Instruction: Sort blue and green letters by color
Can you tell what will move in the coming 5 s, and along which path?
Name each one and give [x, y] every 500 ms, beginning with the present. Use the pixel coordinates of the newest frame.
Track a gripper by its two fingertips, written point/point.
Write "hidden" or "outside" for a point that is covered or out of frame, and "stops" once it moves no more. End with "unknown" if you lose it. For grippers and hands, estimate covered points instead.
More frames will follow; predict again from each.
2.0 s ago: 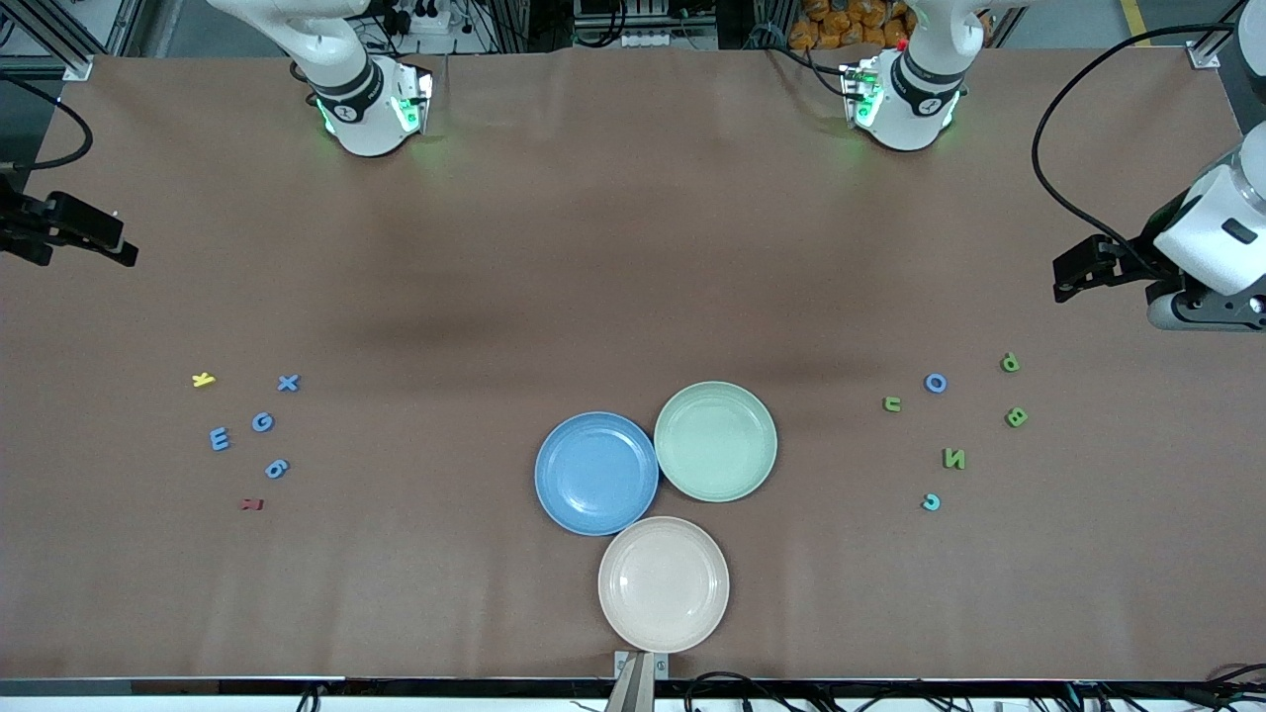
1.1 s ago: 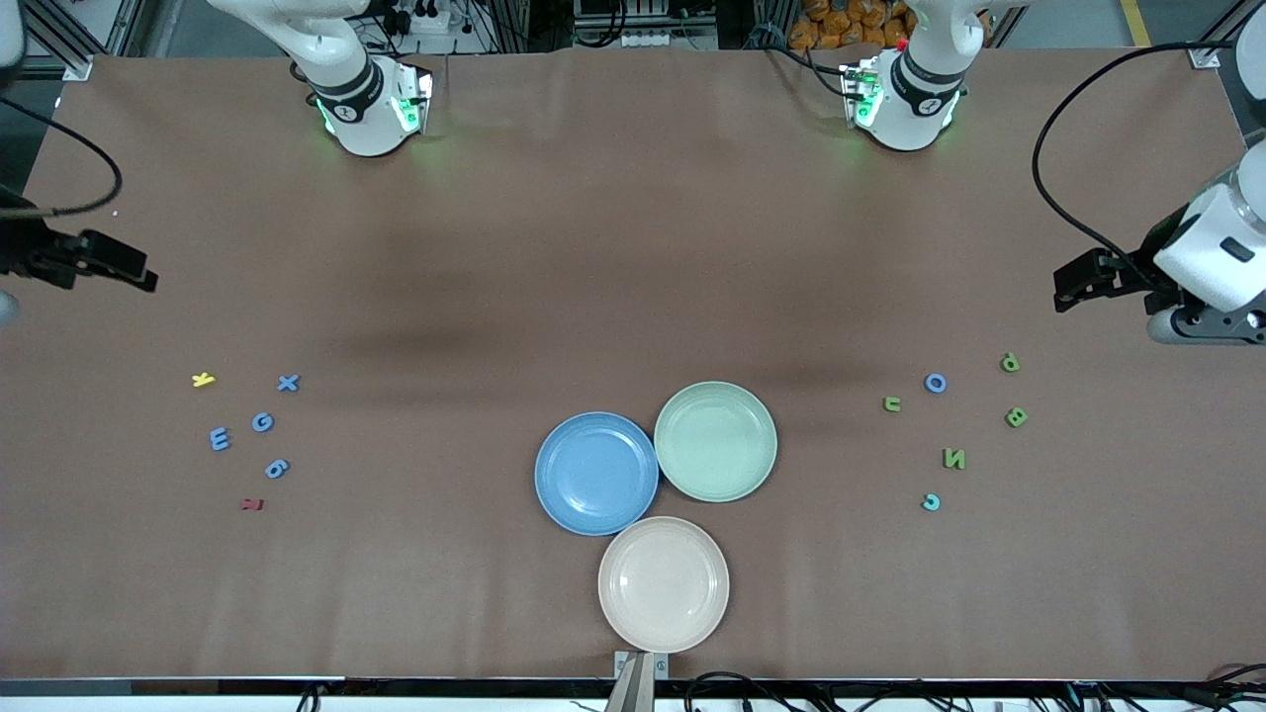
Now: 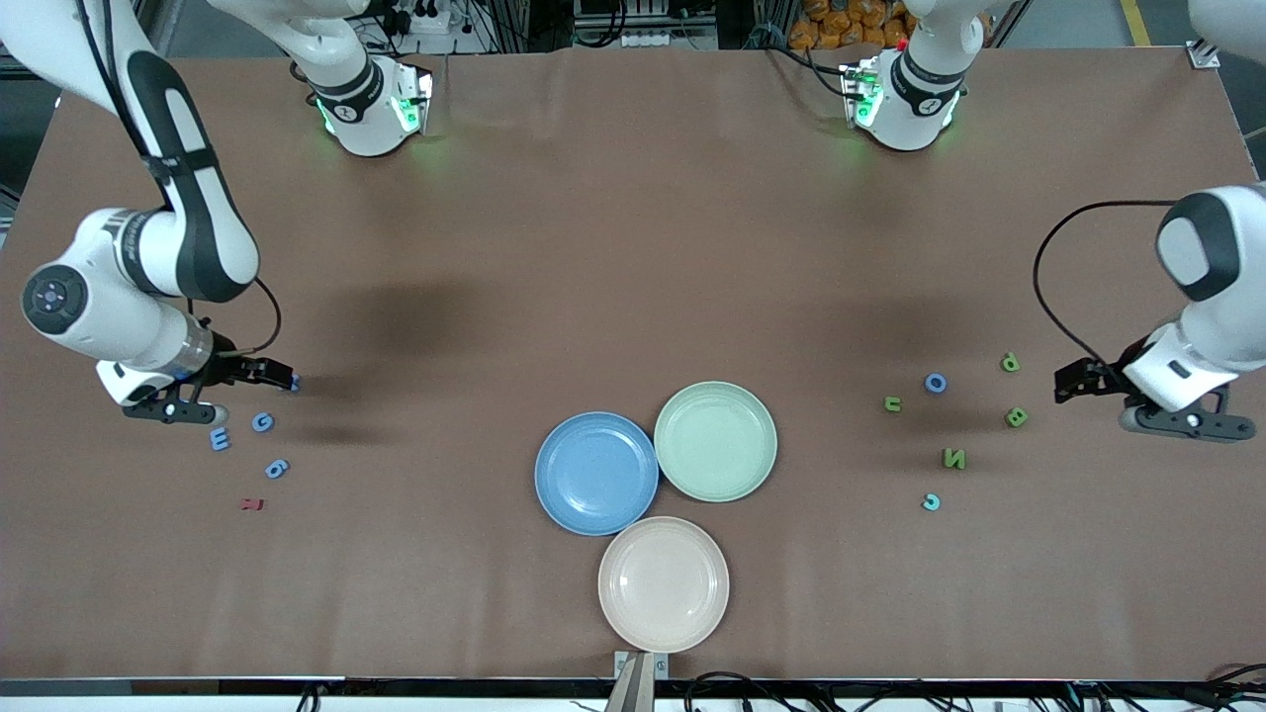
blue letter X: [289, 382] hidden hidden [289, 382] [289, 382] hidden hidden hidden hidden [520, 466] [564, 474]
green letter B: [1015, 417] [1015, 417] [1015, 417] [1015, 417] [1015, 417] [1018, 418] [1015, 421] [987, 427] [888, 425] hidden [730, 429]
robot's left gripper: [1060, 399]/[1124, 407] [1011, 427]/[1067, 436] [989, 425]/[1042, 434] [992, 418]/[1044, 427] [995, 415]/[1040, 423] [1011, 419]/[1030, 423] [1011, 425]/[1031, 429] [973, 429]/[993, 431] [849, 423]/[870, 420] [747, 418]/[766, 412] [726, 426]/[749, 419]
robot's right gripper: [235, 379]/[288, 383] [249, 394]/[298, 395] [258, 390]/[305, 391] [263, 383]/[310, 383] [263, 380]/[311, 381] [273, 382]/[303, 382] [279, 385]/[296, 385] [319, 426]/[336, 426] [423, 453]/[439, 455] [509, 463]/[523, 471] [561, 473]/[568, 487]

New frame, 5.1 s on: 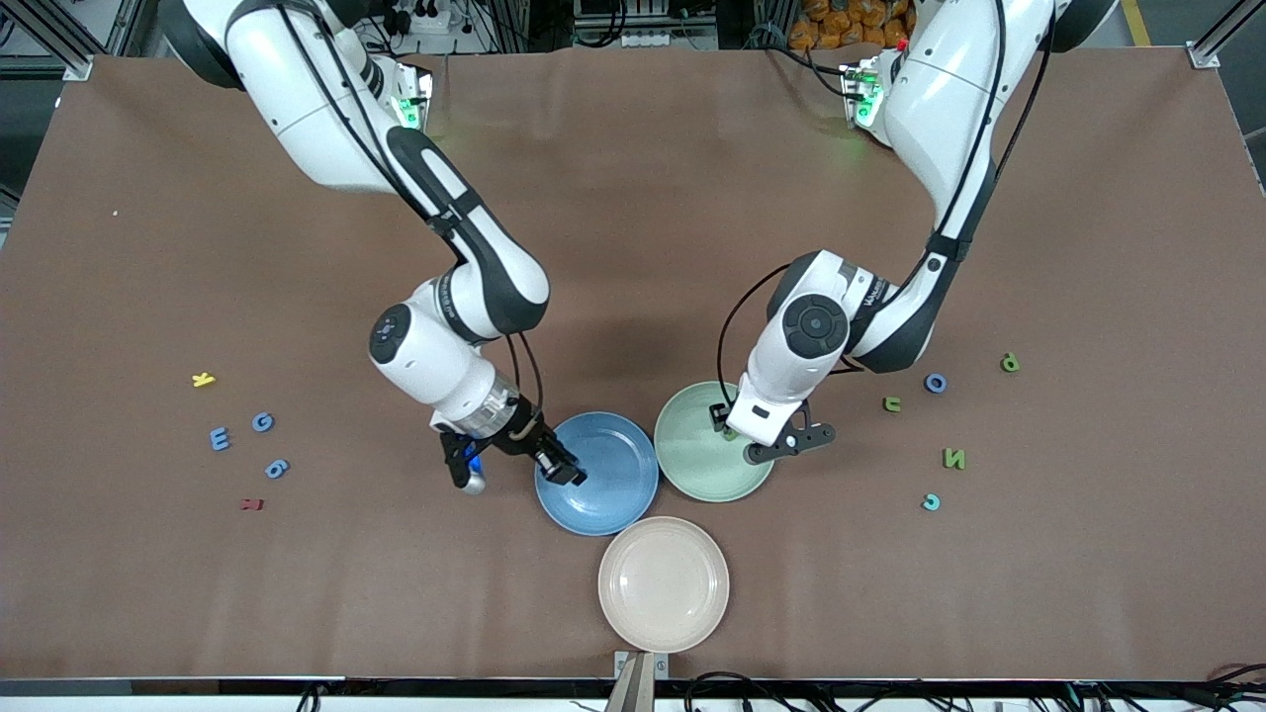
green letter u: [892, 403] hidden hidden hidden hidden hidden hidden [843, 417] [758, 411] [726, 411] [728, 411]
robot's left gripper: [725, 429]/[759, 419] [782, 435]/[835, 430] [850, 428]/[904, 431] [872, 408]/[924, 415] [865, 400]/[916, 408] [873, 400]/[905, 404] [881, 403]/[896, 405] [840, 417]/[854, 417] [747, 411]/[762, 408] [720, 425]/[751, 416] [779, 435]/[833, 428]
robot's right gripper: [575, 464]/[583, 479] [561, 442]/[584, 477] [460, 456]/[497, 480] [353, 456]/[403, 465] [244, 455]/[299, 452] [231, 440]/[285, 427] [244, 425]/[296, 412] [246, 417]/[295, 411] [244, 422]/[293, 416] [249, 423]/[294, 418] [261, 425]/[280, 423]

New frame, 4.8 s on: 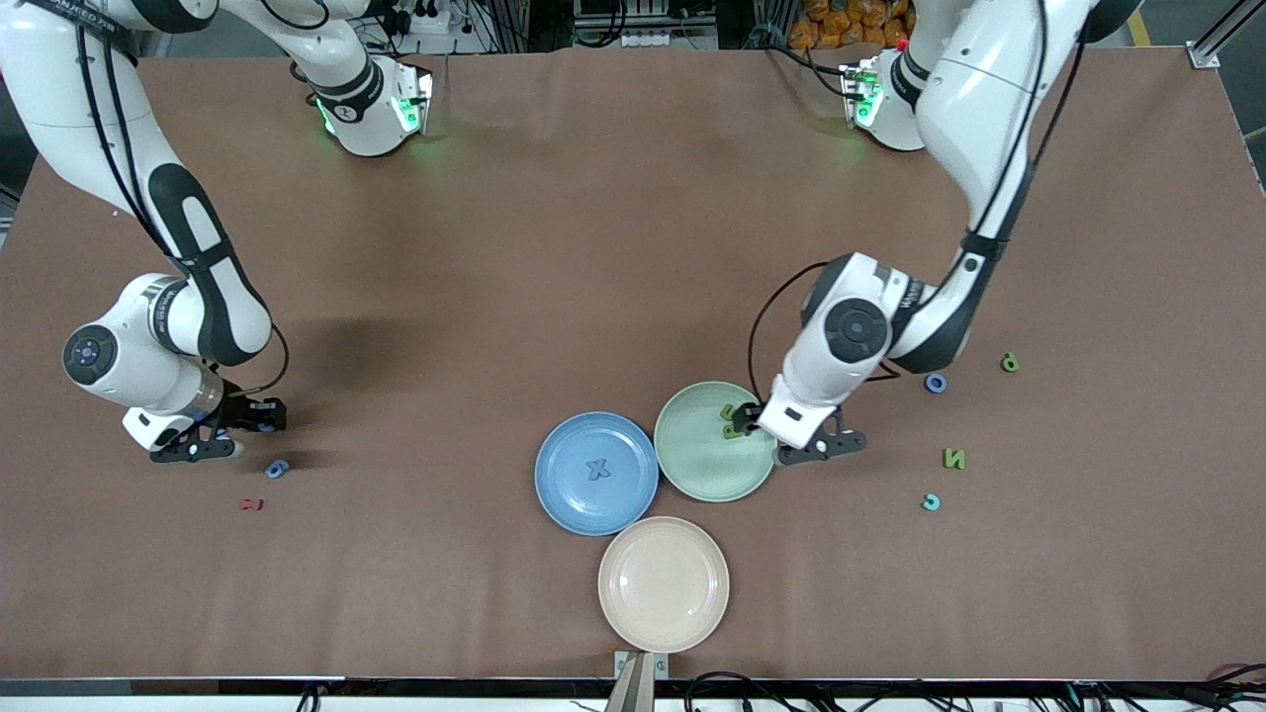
blue capital letter G: [263, 421] hidden hidden hidden [512, 459] [548, 461] [582, 461] stops
green letter N: [953, 459] hidden hidden [953, 459] [953, 459] [953, 459] [931, 457] [863, 452] [809, 439] [759, 422] [714, 407]
robot's left gripper: [745, 431]/[795, 420] [824, 445]/[879, 444] [904, 450]/[959, 462] [931, 446]/[986, 459] [928, 451]/[981, 465] [933, 453]/[973, 462] [944, 459]/[963, 463] [869, 457]/[888, 458] [770, 433]/[788, 430] [730, 420]/[752, 414] [743, 432]/[794, 420]
robot's right gripper: [257, 426]/[283, 423] [263, 427]/[282, 425] [326, 460]/[345, 458] [399, 462]/[416, 464] [520, 451]/[535, 461] [529, 452]/[544, 469] [518, 448]/[548, 479] [415, 468]/[453, 488] [284, 479]/[328, 493] [267, 467]/[306, 488] [259, 450]/[294, 477]

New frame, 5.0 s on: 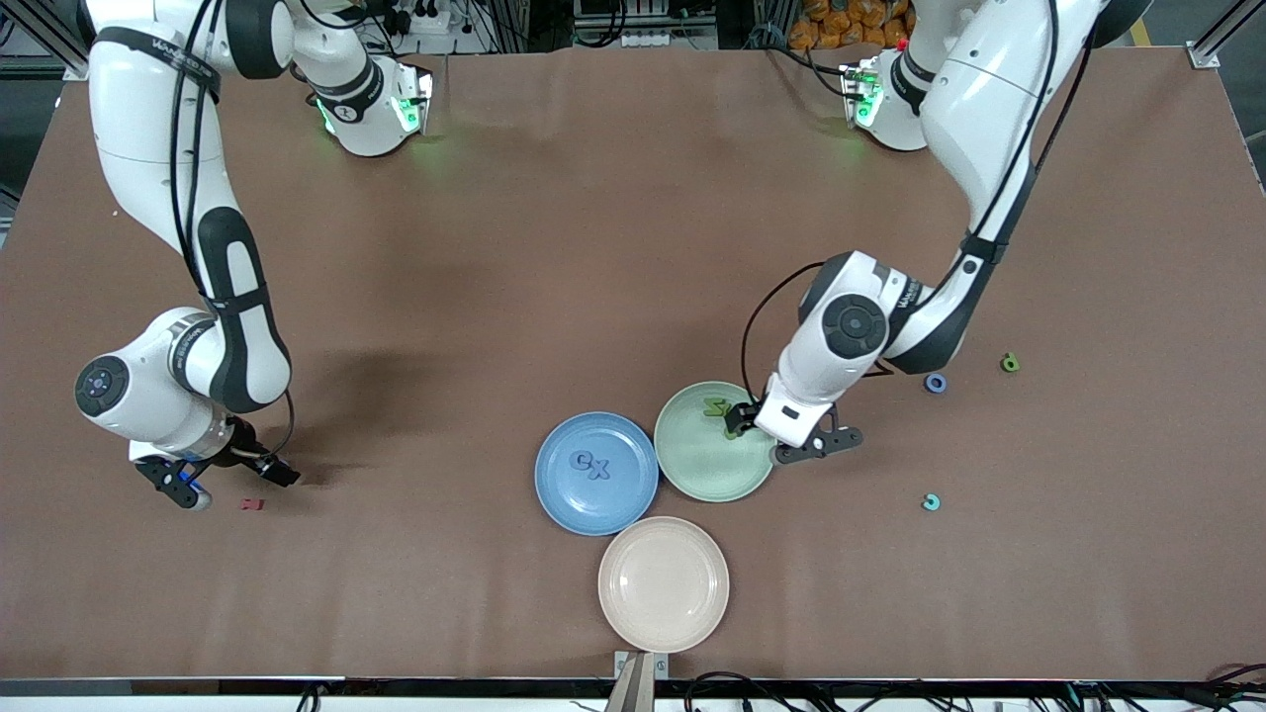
blue lowercase letter g: hidden hidden hidden [277, 469] [277, 469] [308, 470] [363, 473] [394, 475] hidden hidden hidden
green letter P: [1009, 362] hidden hidden hidden [1009, 362] [1009, 362] [1009, 362] [1000, 367] [980, 379] [960, 391] [850, 398]
robot's left gripper: [740, 431]/[788, 419] [832, 428]/[884, 421] [917, 407]/[973, 405] [986, 384]/[1041, 387] [1011, 366]/[1065, 371] [998, 364]/[1051, 369] [984, 364]/[1034, 369] [994, 362]/[1024, 364] [1003, 364]/[1018, 365] [949, 393]/[964, 392] [835, 403]/[849, 400]
robot's right gripper: [259, 450]/[294, 477] [255, 454]/[290, 482] [261, 454]/[296, 481] [260, 455]/[294, 480] [268, 467]/[282, 477] [280, 476]/[292, 483] [324, 482]/[336, 488] [427, 473]/[439, 479] [539, 470]/[547, 481] [605, 455]/[612, 476] [576, 454]/[592, 496]

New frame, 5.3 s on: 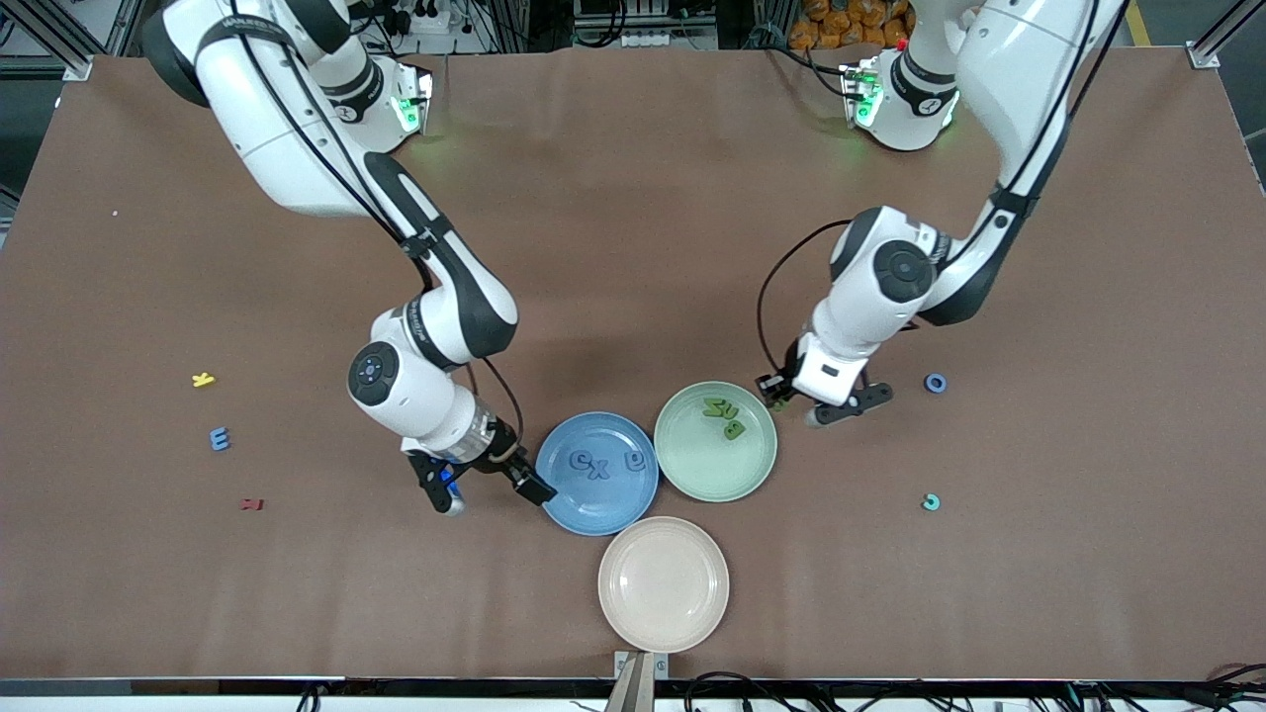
blue letter E: [220, 439] [220, 439] [220, 439] hidden hidden hidden [220, 439] [220, 439] [220, 439] [244, 450] hidden
green letter P: [779, 401] [767, 420] [755, 438] stops
robot's left gripper: [766, 403]/[780, 398] [727, 416]/[740, 410] [727, 434]/[763, 418] [810, 424]/[861, 416] [894, 411]/[948, 411] [998, 376]/[1060, 377] [1038, 338]/[1110, 339] [1057, 293]/[1137, 296] [1067, 284]/[1151, 288] stops
robot's right gripper: [524, 457]/[551, 494] [448, 448]/[491, 473] [354, 442]/[406, 450] [245, 442]/[301, 432] [208, 444]/[261, 422] [201, 453]/[250, 427] [194, 457]/[243, 431] [190, 455]/[239, 430] [210, 449]/[227, 440] [234, 455]/[248, 449] [318, 479]/[332, 475]

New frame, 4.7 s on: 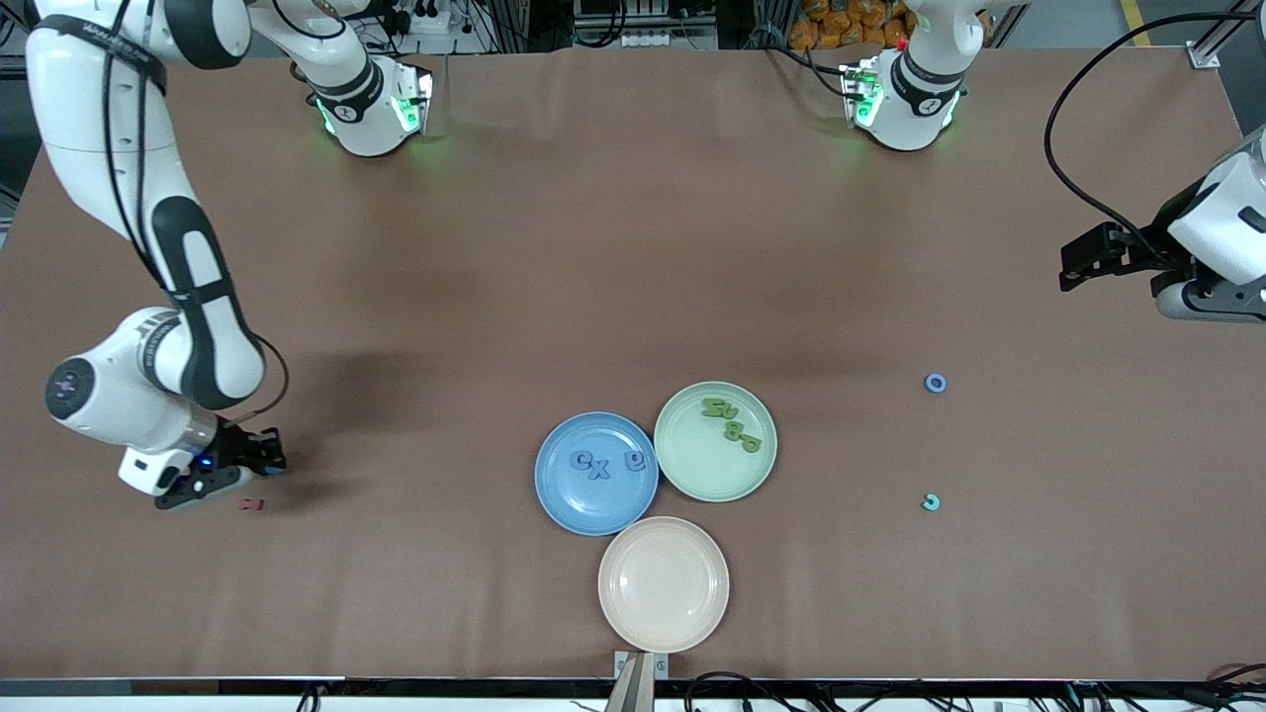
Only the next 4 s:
blue letter E: [273, 463] hidden hidden [558, 471] [576, 498] stops
robot's right gripper: [265, 468]/[279, 462] [358, 477]/[373, 475] [468, 462]/[482, 465] [548, 452]/[561, 464] [513, 453]/[543, 487] [421, 442]/[457, 463] [318, 429]/[361, 436] [255, 391]/[310, 389] [186, 345]/[252, 341]

